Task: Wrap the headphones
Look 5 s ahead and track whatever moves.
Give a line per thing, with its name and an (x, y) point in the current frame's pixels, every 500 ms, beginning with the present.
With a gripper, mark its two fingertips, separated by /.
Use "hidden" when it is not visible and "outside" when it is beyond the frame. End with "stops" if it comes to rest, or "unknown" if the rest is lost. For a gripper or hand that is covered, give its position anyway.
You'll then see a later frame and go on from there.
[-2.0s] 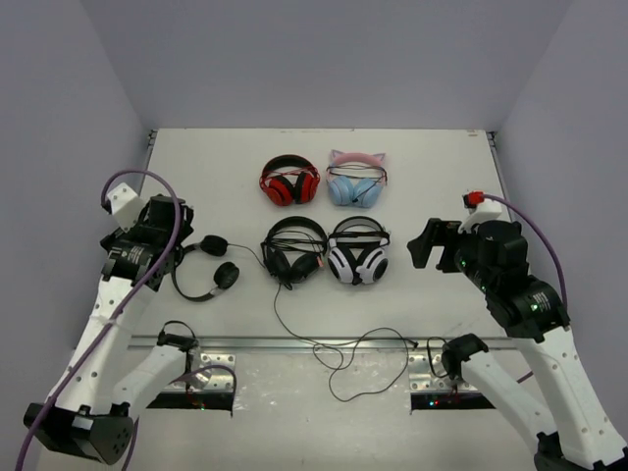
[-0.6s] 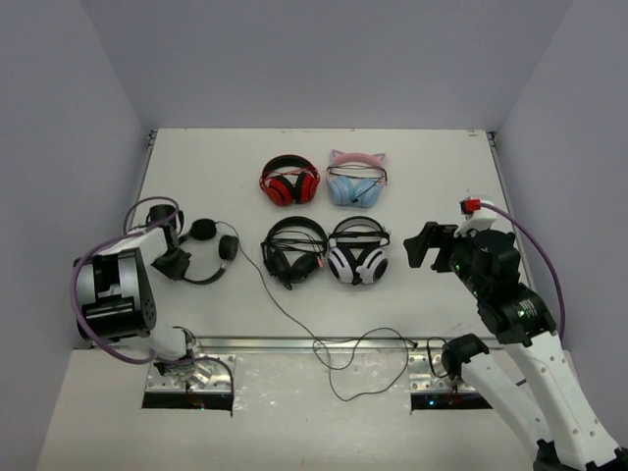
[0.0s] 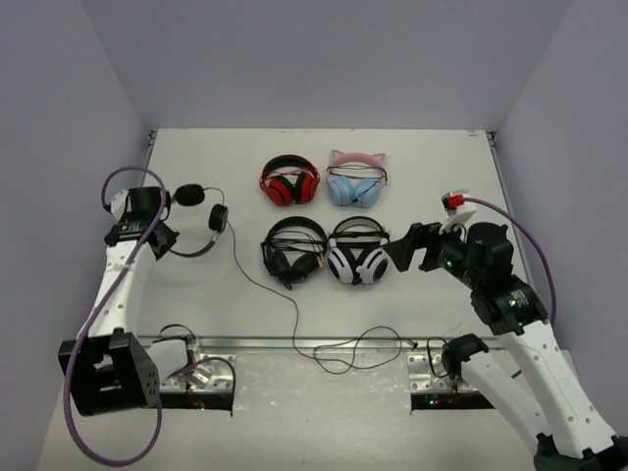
black on-ear headphones: (196, 220) (224, 152) (236, 146) (232, 132) (229, 131) (231, 134) (233, 137) (234, 139) (210, 149) (187, 164) (236, 194)
thin black headphone cable: (312, 314) (334, 291) (326, 289) (329, 281) (327, 280) (327, 280) (328, 280) (328, 280) (319, 284) (309, 289) (324, 297)
robot's left gripper: (165, 246)/(165, 246) (188, 157)/(188, 157) (201, 150)/(201, 150) (198, 141)/(198, 141) (193, 142)/(193, 142) (195, 150)/(195, 150) (192, 150)/(192, 150) (210, 161)/(210, 161) (173, 161)/(173, 161) (148, 192)/(148, 192) (212, 200)/(212, 200)
robot's right gripper: (386, 245)/(416, 237) (333, 227)/(345, 213) (288, 205)/(293, 196) (281, 217)/(287, 205) (301, 200)/(320, 192) (300, 221)/(310, 210) (280, 226)/(280, 225) (269, 216)/(269, 216) (261, 244)/(261, 244) (244, 231)/(244, 231) (253, 221)/(253, 221)

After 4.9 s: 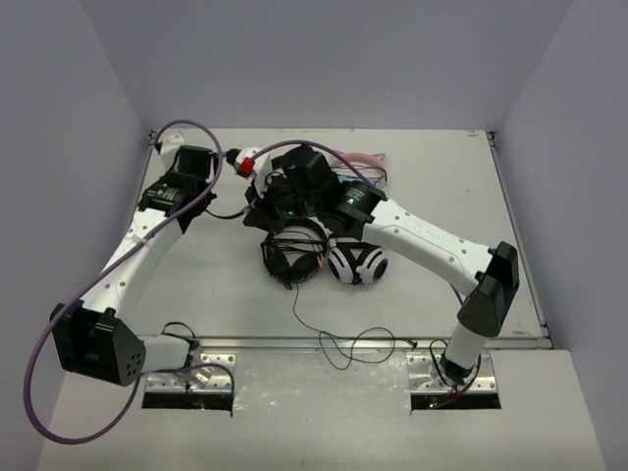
black on-ear headphones: (229, 184) (258, 226) (295, 244) (294, 242) (293, 229) (290, 205) (271, 166) (254, 123) (238, 112) (248, 151) (279, 222)
thin black headphone cable: (322, 294) (331, 306) (340, 307) (341, 301) (341, 297) (338, 282) (332, 259) (321, 239) (315, 240) (319, 256) (328, 273)
robot's left gripper: (195, 195)/(195, 195) (236, 229)/(236, 229) (265, 236)/(265, 236) (263, 232)/(263, 232) (260, 217)/(260, 217) (256, 192)/(256, 192) (230, 164)/(230, 164) (213, 122)/(213, 122) (195, 125)/(195, 125) (205, 160)/(205, 160) (243, 222)/(243, 222)
robot's right gripper: (244, 222)/(244, 222) (281, 235)/(281, 235) (303, 200)/(303, 200) (310, 187)/(311, 184) (316, 192)/(316, 191) (293, 193)/(295, 189) (282, 196)/(283, 195) (284, 210)/(284, 209) (288, 227)/(288, 227) (282, 217)/(282, 217) (304, 207)/(304, 207)

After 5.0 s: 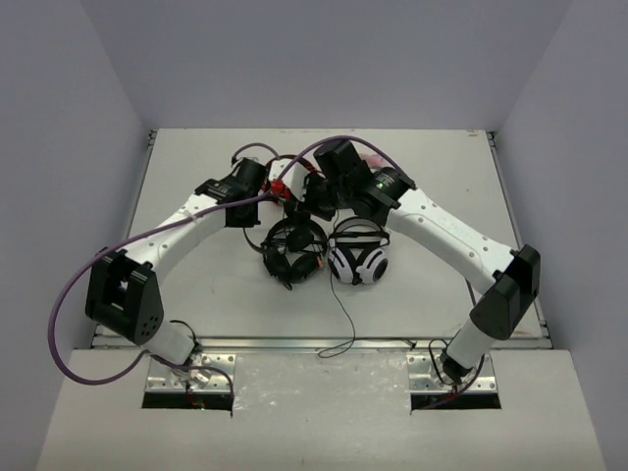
black on-ear headphones: (279, 221) (293, 242) (295, 229) (292, 204) (269, 139) (251, 90) (234, 108) (262, 176) (293, 225) (305, 227) (297, 194)
thin black headphone cable: (328, 273) (330, 275) (330, 269) (329, 256) (313, 222) (304, 193) (300, 205) (312, 231) (326, 252) (331, 251) (319, 225)
robot's left gripper: (243, 222)/(243, 222) (261, 233)/(261, 233) (270, 232)/(270, 232) (260, 200)/(260, 200) (216, 132)/(216, 132) (203, 98)/(203, 98) (188, 118)/(188, 118) (214, 175)/(214, 175) (262, 226)/(262, 226) (274, 221)/(274, 221) (265, 192)/(265, 192)
robot's right gripper: (304, 207)/(304, 207) (313, 181)/(313, 181) (316, 181)/(316, 181) (317, 186)/(318, 185) (278, 183)/(279, 182) (274, 207)/(274, 207) (273, 215)/(273, 215) (272, 193)/(272, 193) (308, 190)/(308, 190) (325, 164)/(325, 164) (313, 184)/(314, 182)

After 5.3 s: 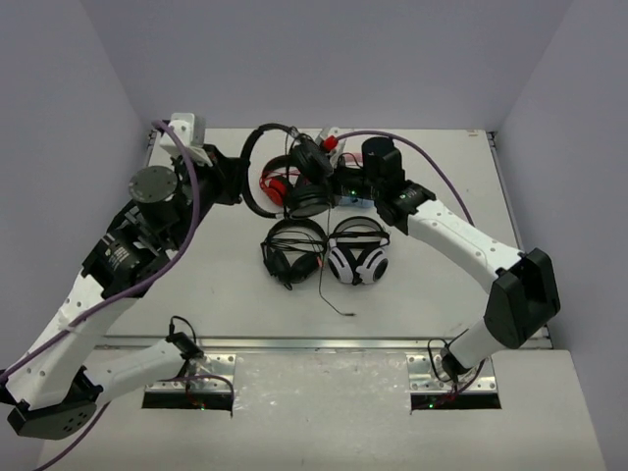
black on-ear headphones: (289, 171) (259, 100) (250, 93) (267, 148) (294, 204) (314, 239) (299, 215) (280, 164) (271, 126) (271, 124) (277, 144)
thin black headphone cable: (309, 206) (285, 140) (274, 133) (286, 170) (307, 198) (323, 210) (316, 199) (297, 166) (283, 139) (280, 135) (282, 151)
robot's left gripper: (247, 160)/(247, 160) (206, 93)/(206, 93) (193, 101)/(193, 101) (217, 145)/(217, 145) (263, 221)/(263, 221) (285, 234)/(285, 234) (264, 199)/(264, 199) (240, 157)/(240, 157) (219, 129)/(219, 129) (222, 130)/(222, 130) (233, 156)/(233, 156)
robot's right gripper: (298, 190)/(299, 189) (285, 207)/(286, 207) (288, 227)/(288, 227) (290, 211)/(290, 211) (311, 197)/(311, 197) (330, 157)/(330, 157) (335, 172)/(335, 172) (309, 183)/(309, 183) (295, 189)/(295, 188) (284, 201)/(284, 201) (286, 204)/(286, 204)

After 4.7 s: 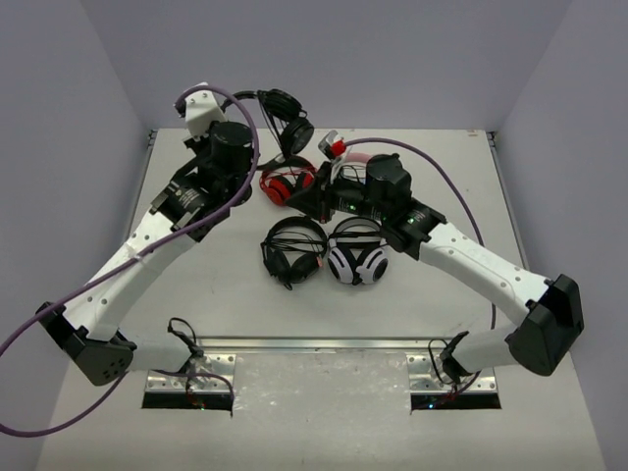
black on-ear headphones: (272, 129) (280, 153) (286, 170) (291, 187) (294, 200) (296, 212) (296, 213) (293, 213) (292, 209) (291, 206) (292, 200)
thin black headphone cable: (279, 137) (284, 159) (288, 174) (292, 189) (295, 199) (298, 208) (298, 209) (296, 212) (292, 211) (289, 210) (292, 205)
robot's left gripper: (219, 136)/(219, 136) (232, 158)/(232, 158) (236, 178)/(236, 178) (245, 195)/(245, 195) (253, 211)/(253, 211) (255, 222)/(255, 222) (255, 223)/(255, 223) (252, 222)/(252, 222) (253, 210)/(253, 210) (256, 214)/(256, 214) (254, 209)/(254, 209)
robot's right gripper: (287, 200)/(287, 200) (285, 205)/(285, 204) (286, 200)/(286, 200) (281, 200)/(282, 200) (282, 204)/(285, 204) (282, 200)/(289, 202) (278, 191)/(288, 193) (298, 209)/(311, 203) (266, 247)/(274, 233) (267, 227)/(273, 218) (284, 229)/(294, 213)

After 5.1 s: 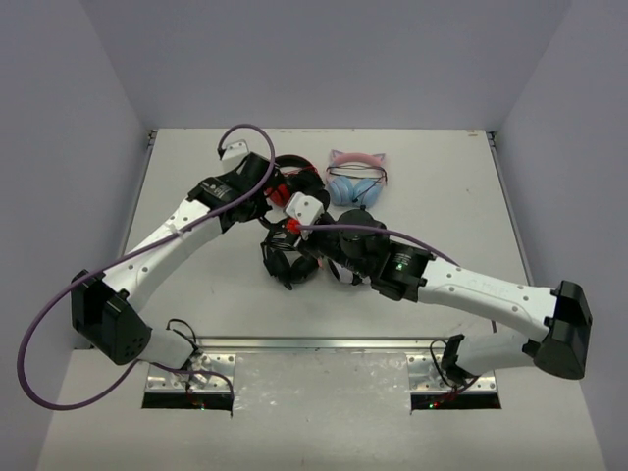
robot's right gripper: (284, 229)/(293, 215) (275, 237)/(280, 224) (272, 222)/(278, 211) (278, 215)/(281, 210) (278, 214)/(278, 214) (294, 199)/(294, 199) (298, 191)/(298, 191) (297, 187)/(297, 187) (294, 190)/(294, 190) (287, 194)/(287, 194) (284, 197)/(285, 196)

